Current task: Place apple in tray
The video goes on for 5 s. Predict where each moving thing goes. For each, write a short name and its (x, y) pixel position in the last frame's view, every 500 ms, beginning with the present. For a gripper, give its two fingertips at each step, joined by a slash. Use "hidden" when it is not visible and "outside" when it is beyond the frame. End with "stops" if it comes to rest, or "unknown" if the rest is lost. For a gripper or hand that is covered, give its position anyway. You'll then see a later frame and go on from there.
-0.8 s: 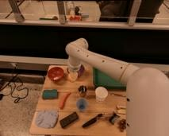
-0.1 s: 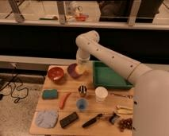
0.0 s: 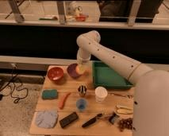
red-yellow apple: (81, 70) (81, 70) (81, 70) (89, 66) (96, 63) (101, 63) (105, 65) (105, 65) (105, 65) (105, 65) (113, 67)
robot's right gripper: (79, 68)/(79, 66) (79, 68)/(78, 66) (79, 68)/(78, 66) (88, 63)/(87, 61) (95, 61)/(95, 59) (100, 61)/(101, 59) (103, 63)/(103, 61) (104, 64)/(104, 62) (102, 68)/(106, 58) (102, 69)/(106, 56) (102, 69)/(106, 56)

